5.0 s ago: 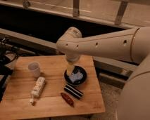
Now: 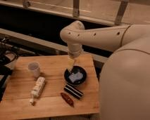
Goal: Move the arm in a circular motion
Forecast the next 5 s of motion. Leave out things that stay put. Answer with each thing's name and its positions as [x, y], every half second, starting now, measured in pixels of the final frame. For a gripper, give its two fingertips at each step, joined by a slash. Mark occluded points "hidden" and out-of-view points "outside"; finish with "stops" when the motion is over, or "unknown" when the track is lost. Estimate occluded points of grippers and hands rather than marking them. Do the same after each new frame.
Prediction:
robot's right gripper: [70, 70]/[79, 53] [70, 70]/[79, 53] [72, 72]/[82, 55] [76, 69]/[85, 53] [74, 66]/[82, 50] [74, 65]/[82, 50] [69, 66]/[76, 50] [69, 71]/[75, 53] [70, 72]/[77, 54] [73, 74]/[80, 56] [75, 70]/[82, 53]

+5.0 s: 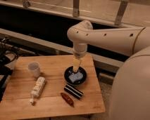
robot's right gripper: [75, 70]/[82, 53] [77, 67]/[83, 50] [77, 66]/[84, 50] [77, 66]/[84, 50] [78, 66]/[85, 50] [76, 66]/[83, 50] [77, 62]/[85, 47] [74, 55]/[87, 43] [70, 62]/[82, 47] [65, 67]/[77, 51] [69, 72]/[81, 55]

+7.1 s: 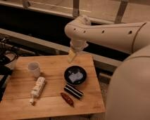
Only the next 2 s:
robot's right gripper: [70, 63]/[84, 47] [72, 53]/[87, 41] [70, 58]/[85, 45] [66, 68]/[80, 52] [63, 70]/[78, 53]

